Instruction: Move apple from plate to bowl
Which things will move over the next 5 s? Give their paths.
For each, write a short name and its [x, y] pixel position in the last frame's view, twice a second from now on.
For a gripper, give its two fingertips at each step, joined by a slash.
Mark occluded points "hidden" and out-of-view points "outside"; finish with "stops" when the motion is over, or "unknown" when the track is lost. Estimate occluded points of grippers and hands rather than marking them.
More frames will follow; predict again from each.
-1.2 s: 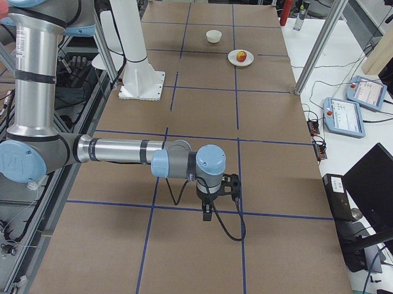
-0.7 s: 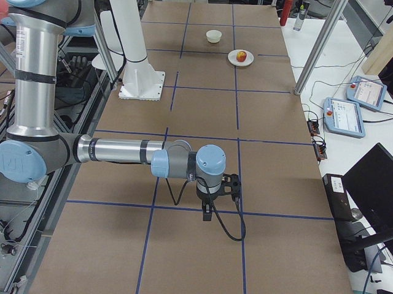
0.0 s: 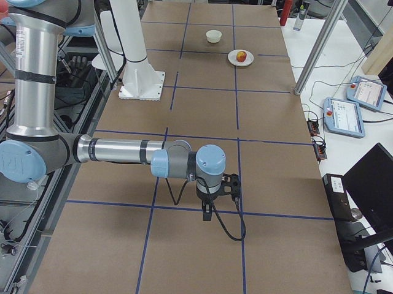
red and yellow apple: [241, 56] [241, 56] [241, 56] [241, 56] [241, 56] [241, 56] [241, 56] [241, 56] [238, 47] [234, 37] [230, 29]
right gripper: outside outside outside [244, 48]/[243, 42] [243, 52]/[242, 46] [242, 56]/[241, 51] [242, 59]/[241, 53] [241, 61]/[241, 55] [238, 51]/[237, 46] [234, 41]/[233, 36] [229, 33]/[228, 28]

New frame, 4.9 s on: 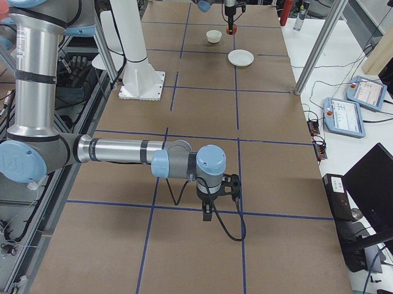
red and yellow apple: [232, 29] [223, 27] [216, 26] [215, 32] [215, 34] stops
right gripper: [231, 34]/[230, 28] [223, 31]/[222, 26] [215, 30]/[215, 25] [215, 35]/[214, 30] [214, 37]/[214, 32] [214, 37]/[214, 32] outside outside outside outside outside

